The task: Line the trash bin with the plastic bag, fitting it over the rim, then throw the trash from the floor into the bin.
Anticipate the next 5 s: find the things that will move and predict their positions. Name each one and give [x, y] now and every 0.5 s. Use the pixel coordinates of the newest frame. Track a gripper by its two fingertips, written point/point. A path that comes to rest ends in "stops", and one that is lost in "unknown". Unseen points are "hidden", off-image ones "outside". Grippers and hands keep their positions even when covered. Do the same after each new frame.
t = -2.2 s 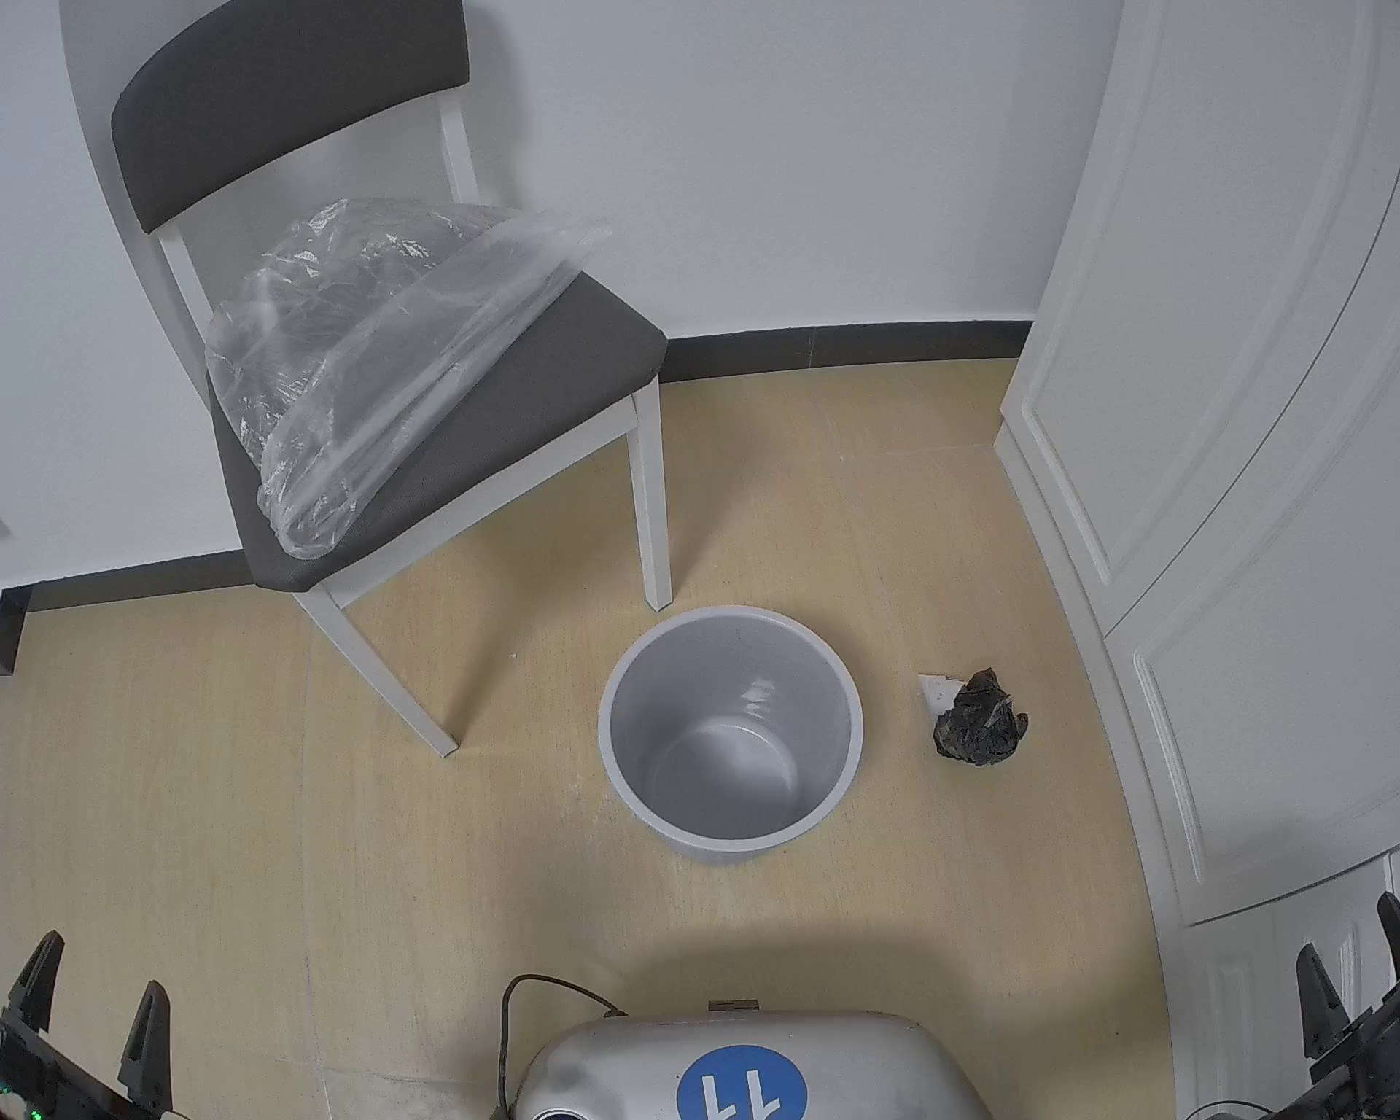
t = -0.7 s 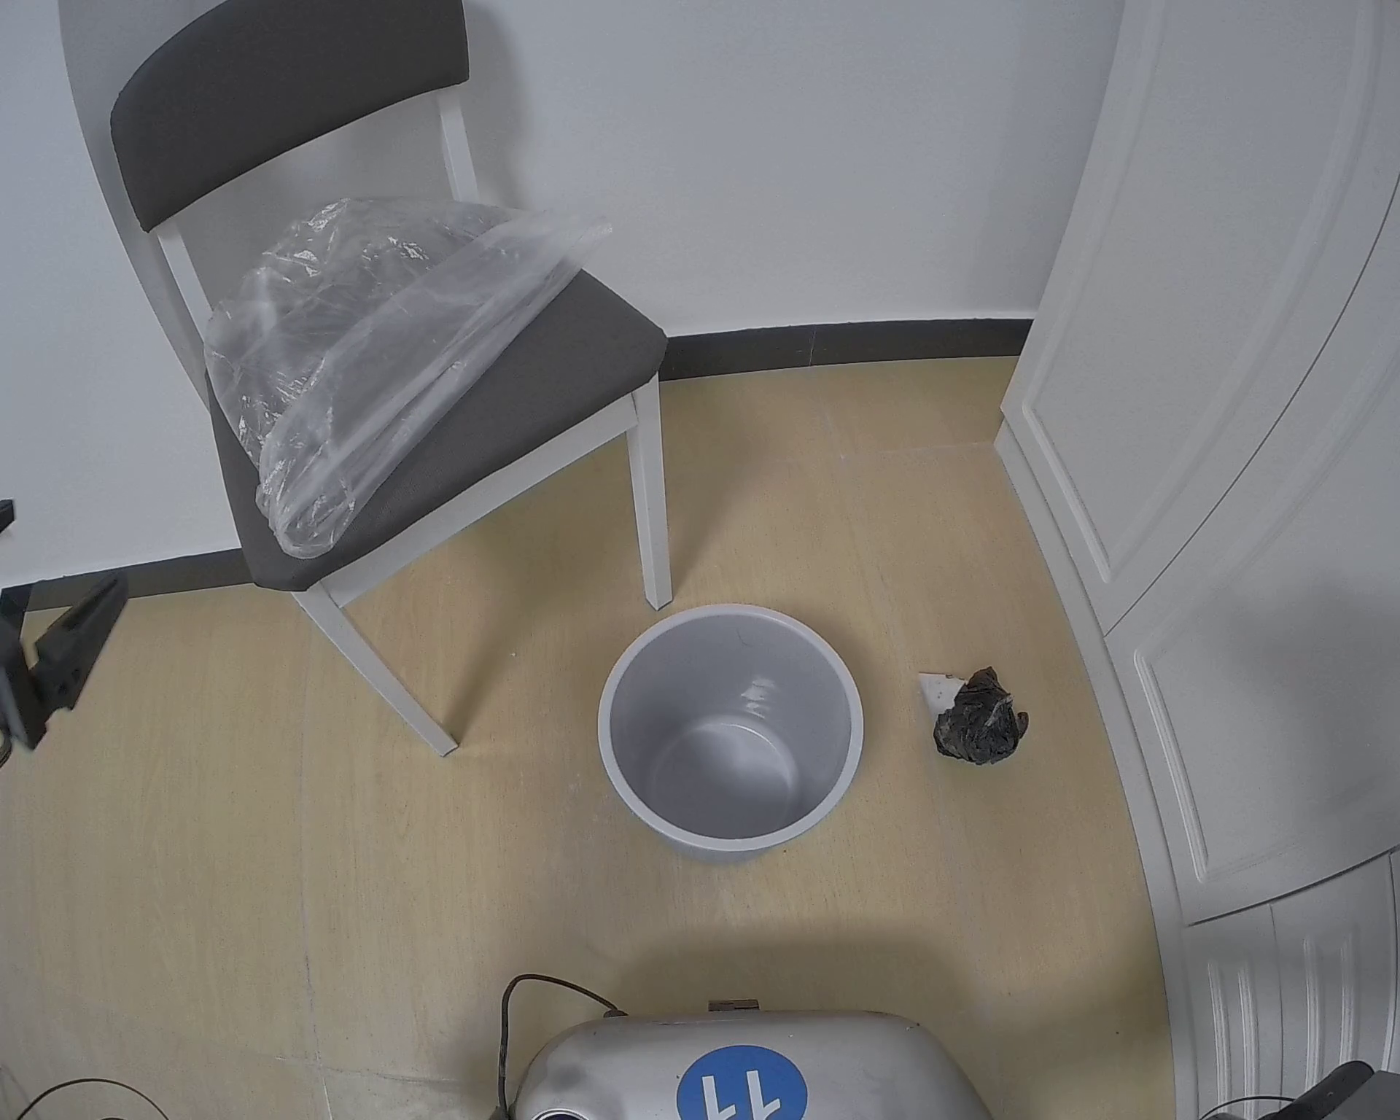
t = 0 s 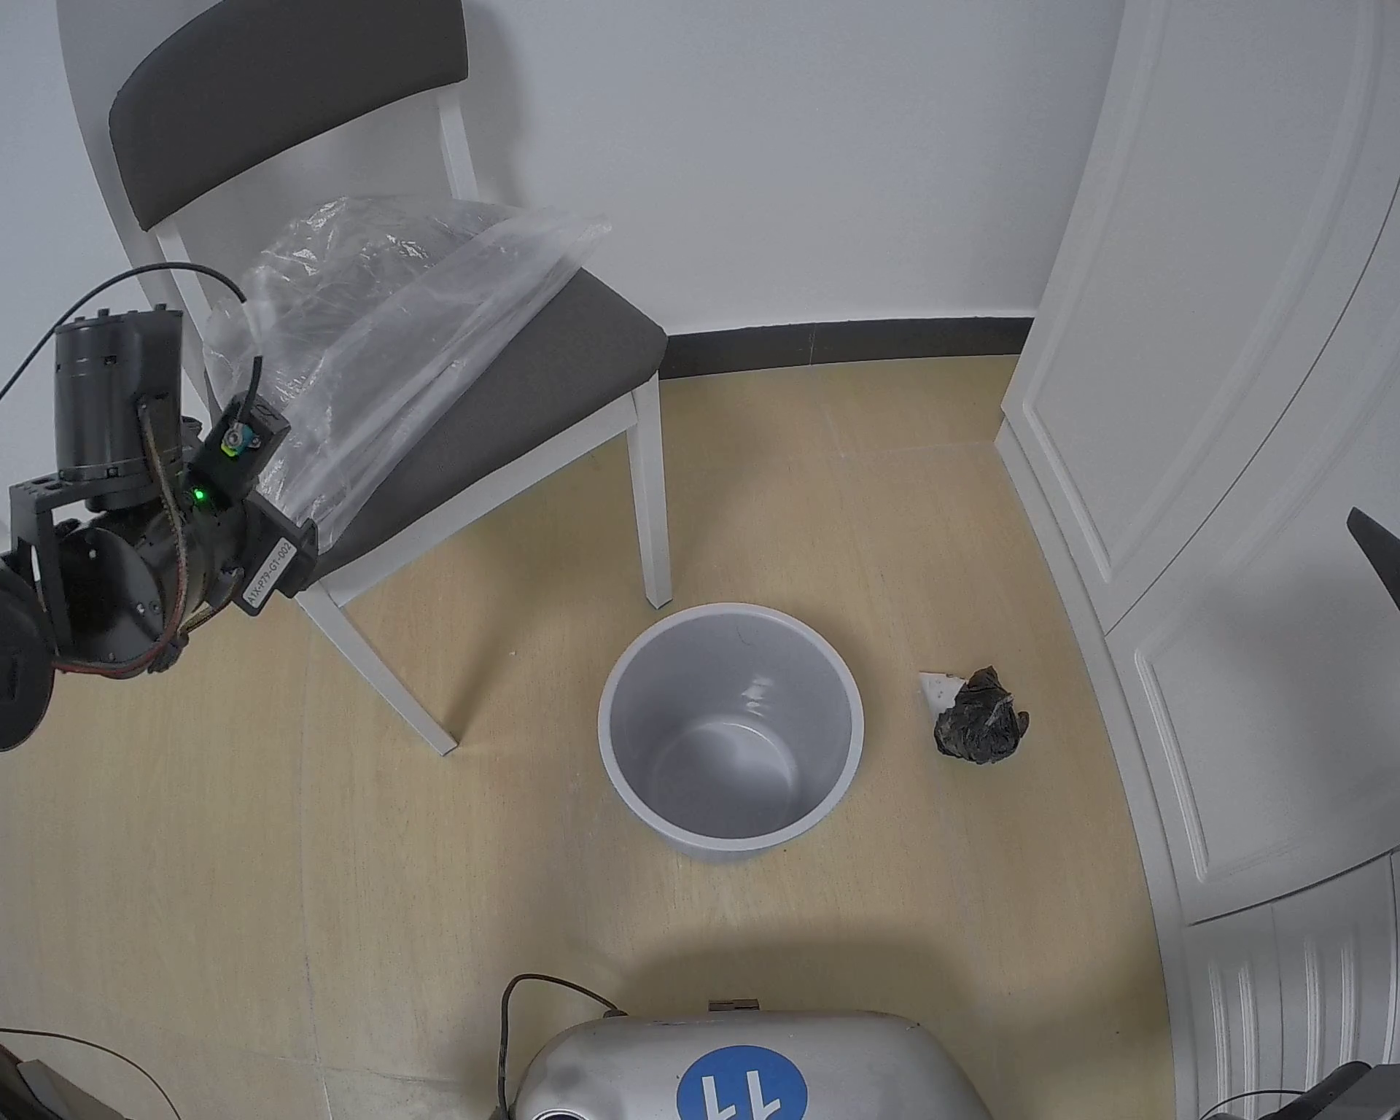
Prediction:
clear plastic bag: [376, 346] [376, 346] [378, 346] [377, 345] [377, 337] [388, 305] [423, 253] [525, 221] [671, 196] [763, 218] [769, 241]
robot's left gripper: [203, 438]/[308, 533] [217, 437]/[313, 523] [219, 427]/[307, 508] [208, 405]/[290, 486] [245, 447]/[249, 452] [259, 363]/[264, 367] [402, 45]/[411, 47] outside outside outside outside
robot's right gripper: [1352, 521]/outside [1348, 535]/outside [1346, 535]/outside [1341, 538]/outside [1341, 538]/[1399, 567] [1337, 478]/[1391, 517] [1270, 488]/[1327, 527] [1216, 560]/[1276, 579] [1213, 568]/[1271, 587] [1190, 580]/[1244, 604] [1147, 596]/[1198, 629]

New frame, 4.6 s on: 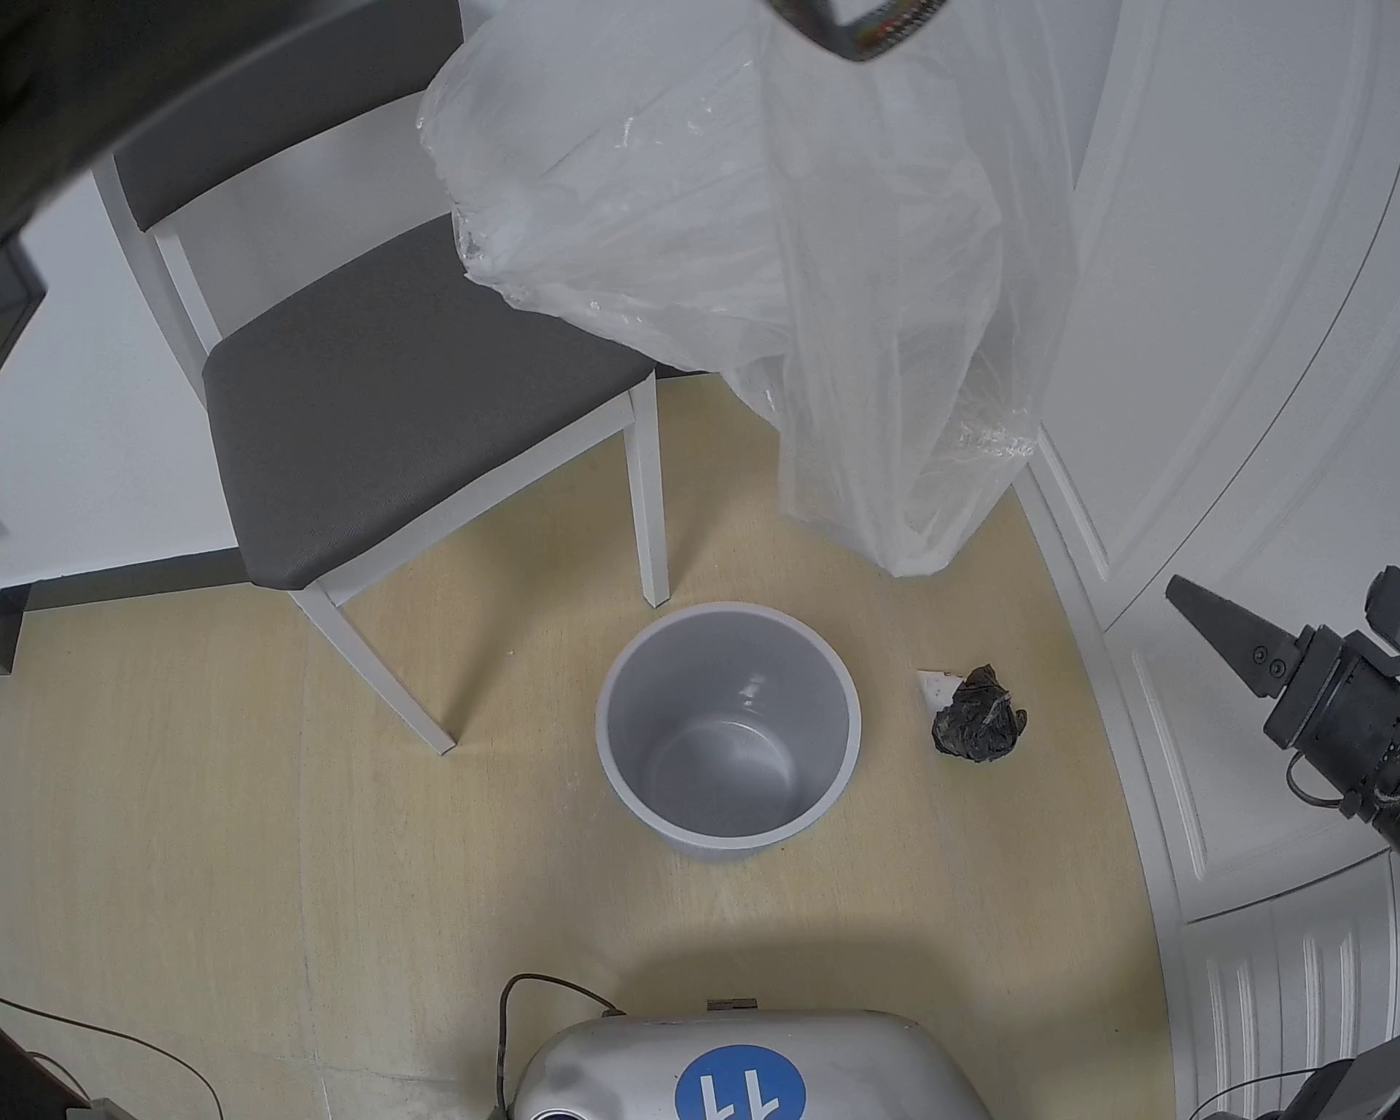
clear plastic bag: [781, 225] [766, 245] [722, 217] [704, 306] [647, 361] [626, 312] [622, 278] [683, 303] [707, 332] [739, 355] [793, 365]
robot's left gripper: outside outside outside outside [678, 50]/[692, 52] [748, 76]/[760, 79] [802, 13]/[814, 16] [943, 12]/[957, 16] [944, 69]/[957, 73] [1036, 63]/[1050, 68] [1032, 101]/[1046, 106]
robot's right gripper: [1176, 593]/[1228, 615] [1149, 575]/[1196, 620] [1097, 561]/[1142, 633] [1070, 548]/[1112, 628] [1059, 519]/[1102, 603] [997, 510]/[1029, 579] [942, 583]/[961, 640] [922, 579]/[936, 654] [936, 552]/[944, 632] [898, 579]/[910, 657] [919, 550]/[930, 630]

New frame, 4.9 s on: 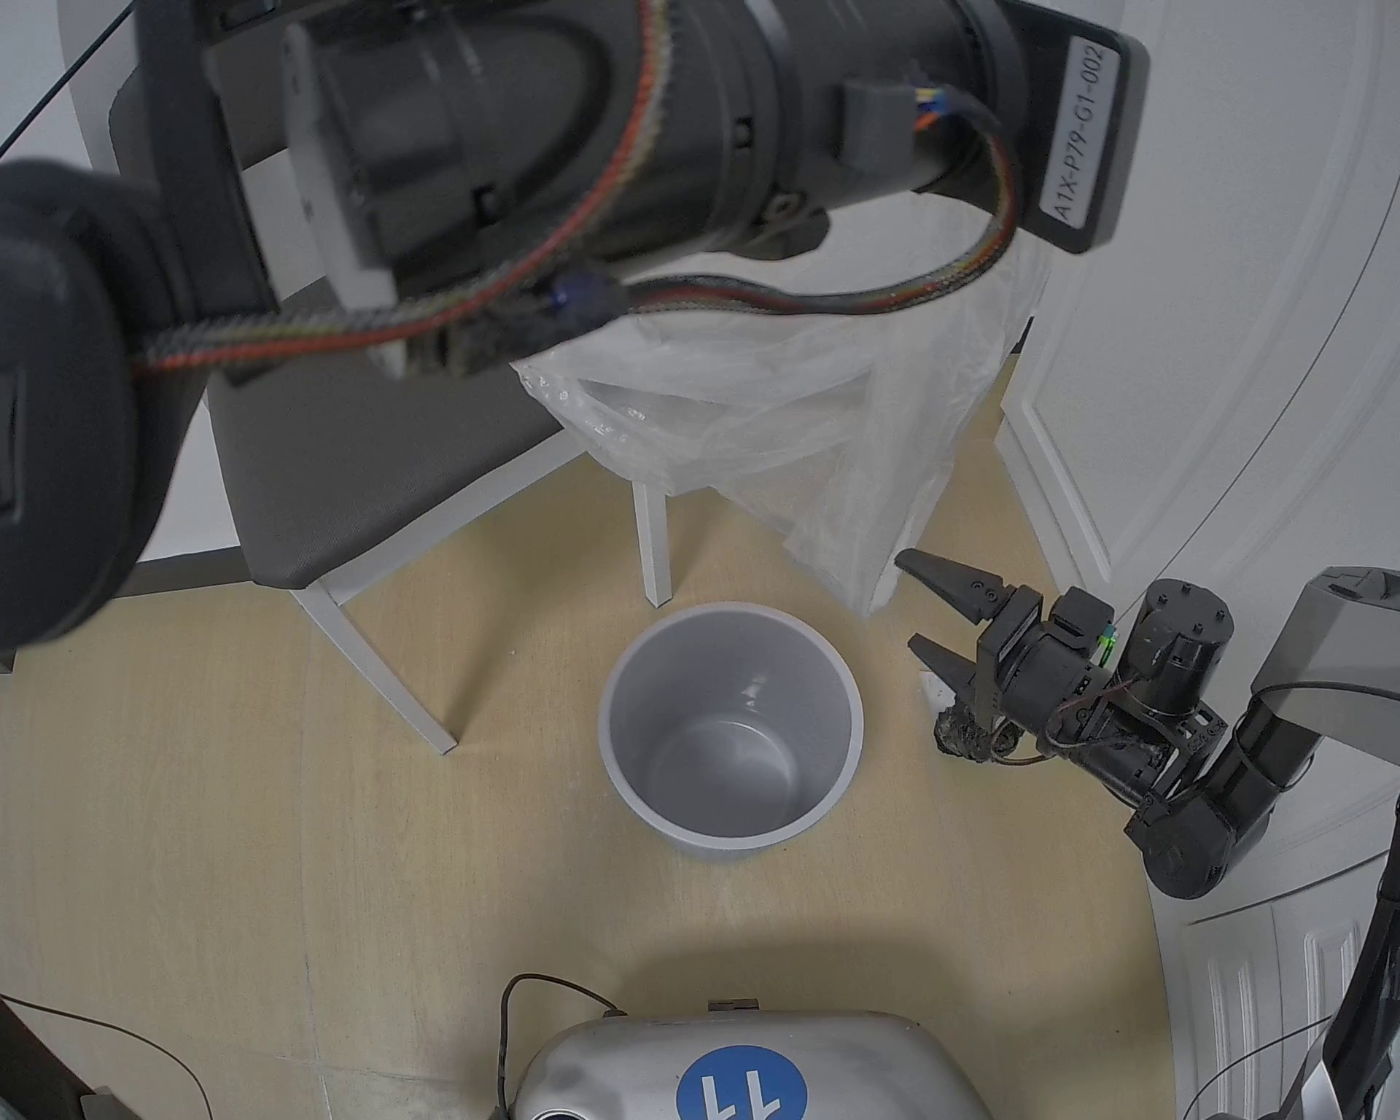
clear plastic bag: [792, 357] [797, 396] [813, 434] [810, 483] [763, 567] [722, 609] [681, 631] [647, 667] [617, 702] [704, 651] [773, 615]
robot's left gripper: [1056, 89]/[1070, 95] [1046, 106]/[1060, 111] [1069, 118]/[1082, 124] [946, 205]/[959, 211] [606, 409]/[616, 413] [433, 555]/[442, 557] [313, 573]/[321, 575] [222, 709]/[229, 712] [199, 703]/[206, 705] [311, 528]/[319, 529] [445, 566]/[454, 569]
robot's right gripper: [902, 565]/[915, 645] [926, 540]/[935, 622] [924, 563]/[930, 613] [926, 599]/[926, 603] [917, 610]/[919, 613] [953, 618]/[958, 619] [951, 656]/[957, 656] [938, 659]/[944, 658] [963, 665]/[969, 664] [986, 661]/[992, 660] [1072, 660]/[1078, 658]

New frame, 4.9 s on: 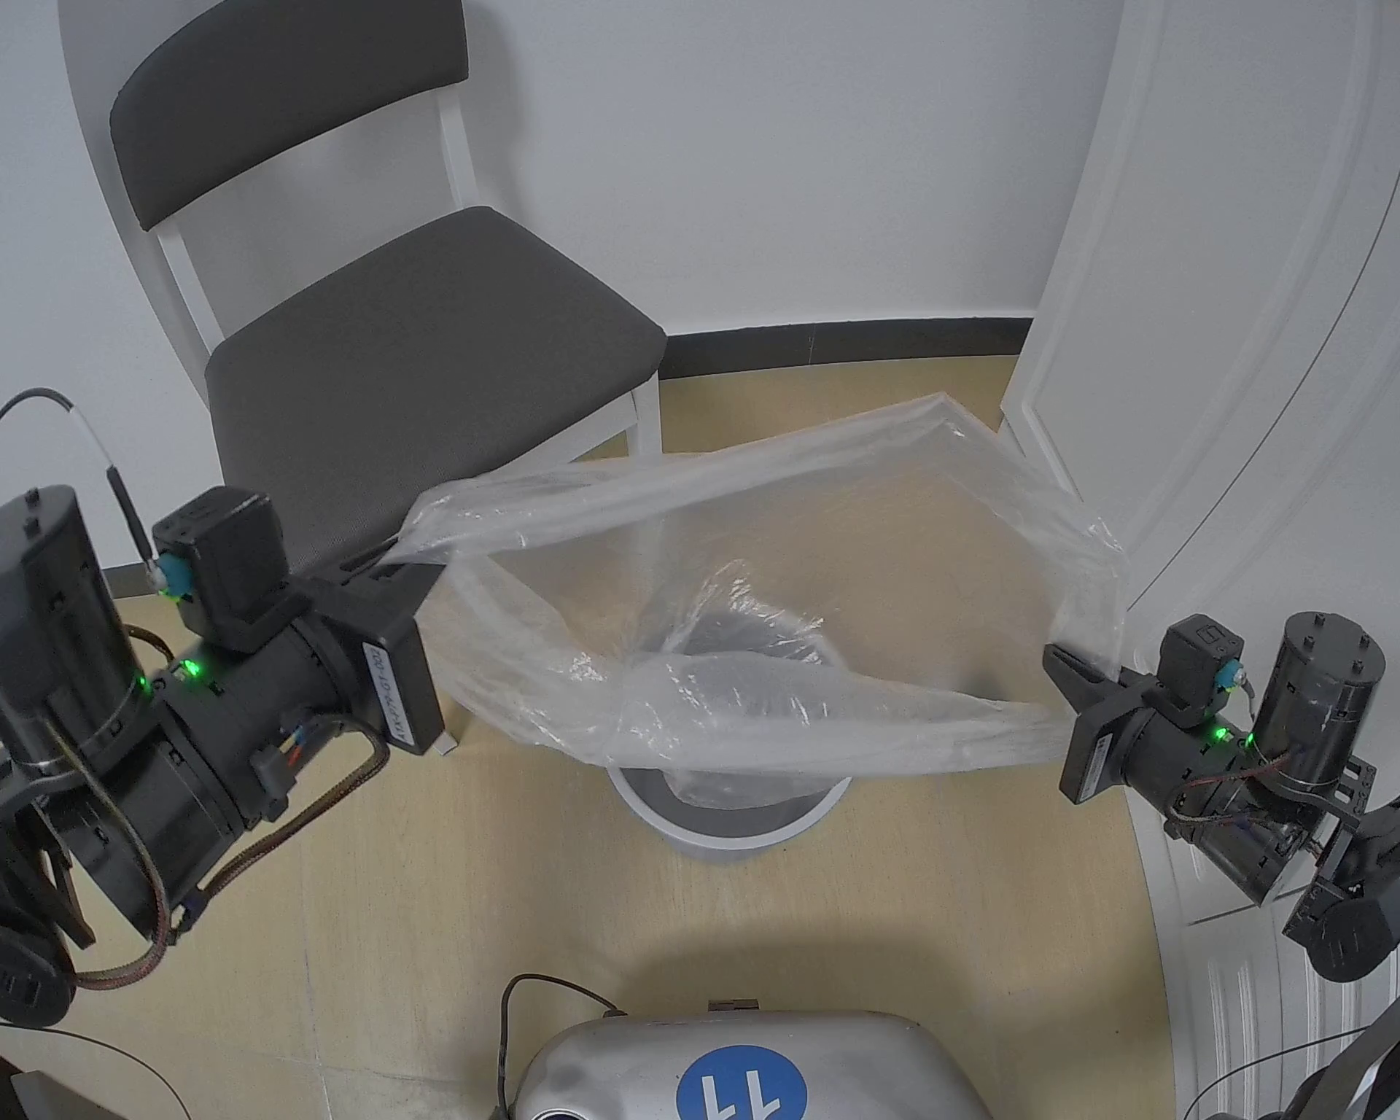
clear plastic bag: [774, 610] [770, 632] [766, 648] [773, 643] [809, 652] [835, 629] [812, 661] [781, 716] [759, 739] [748, 730] [748, 722]
robot's left gripper: [442, 546]/[451, 548] [375, 595]/[384, 598] [345, 635]/[354, 637] [378, 585]/[386, 586] [561, 521]/[572, 525] [746, 553]/[756, 558] [717, 624]/[726, 627] [692, 685]/[700, 688] [678, 734]/[685, 737] [657, 636]/[664, 637] [615, 636]/[621, 636]
robot's right gripper: [1049, 657]/[1055, 655] [1101, 640]/[1107, 638] [1127, 606]/[1133, 604] [1128, 567]/[1134, 566] [1062, 551]/[1068, 548] [928, 534]/[934, 532] [833, 591]/[839, 589] [814, 633]/[820, 631] [797, 676]/[803, 674] [835, 642]/[840, 640] [871, 616]/[876, 616]

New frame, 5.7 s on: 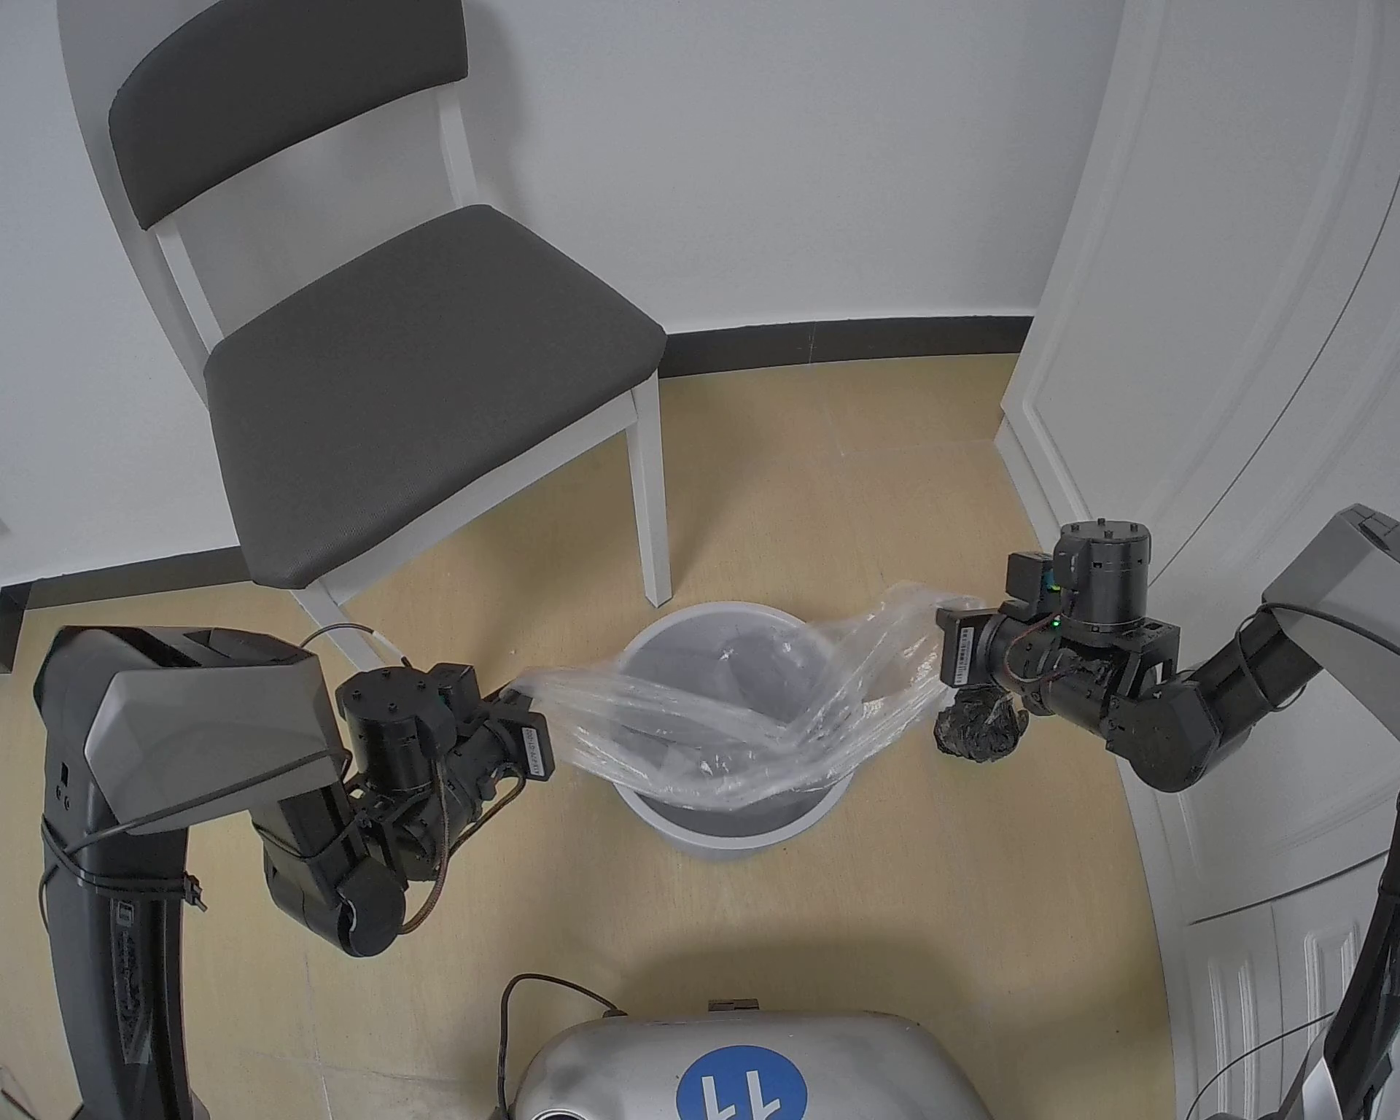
clear plastic bag: [748, 711] [748, 722] [736, 725] [715, 724] [714, 738] [722, 757] [724, 774] [726, 773] [730, 765] [737, 769] [745, 775]
robot's left gripper: [522, 689]/[528, 690] [499, 695]/[505, 696] [516, 696]/[522, 696] [539, 626]/[545, 627] [531, 680]/[537, 681] [490, 762]/[496, 764] [498, 790]/[504, 792] [520, 764]/[526, 766] [515, 764]/[521, 766] [505, 781]/[511, 783] [529, 785]/[535, 787]
robot's right gripper: [943, 621]/[948, 620] [974, 672]/[979, 671] [920, 663]/[925, 662] [838, 633]/[842, 634] [890, 697]/[894, 696] [957, 739]/[961, 736] [941, 768]/[945, 766] [924, 749]/[928, 747] [935, 749]/[939, 747] [963, 777]/[967, 774] [928, 810]/[986, 762]

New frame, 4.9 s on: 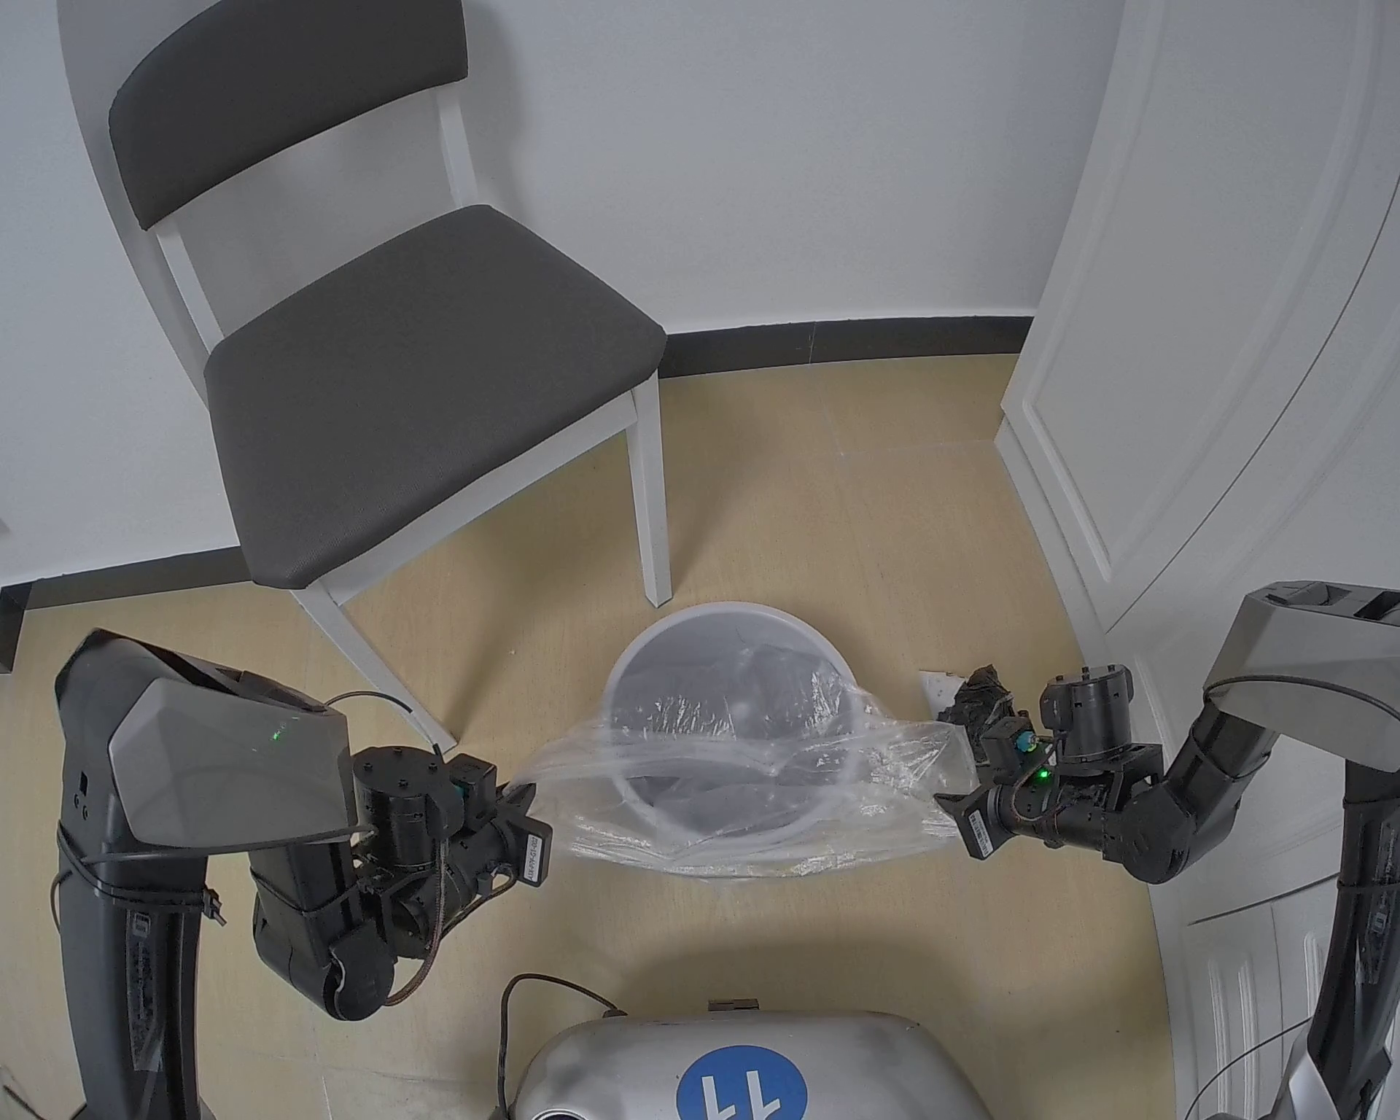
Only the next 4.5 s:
robot's left gripper: [526, 789]/[531, 791] [529, 771]/[535, 773] [533, 769]/[539, 771] [548, 780]/[553, 782] [514, 788]/[520, 790] [493, 797]/[499, 799] [535, 755]/[541, 757] [533, 752]/[539, 754] [505, 748]/[520, 751] [412, 761]/[518, 786]
robot's right gripper: [940, 801]/[972, 776] [943, 788]/[1017, 722] [974, 772]/[1037, 701] [913, 836]/[947, 766] [1024, 790]/[1017, 750] [1058, 752]/[1053, 717] [1030, 686]/[1040, 649] [1023, 553]/[1085, 519] [869, 654]/[952, 560] [764, 741]/[827, 625]

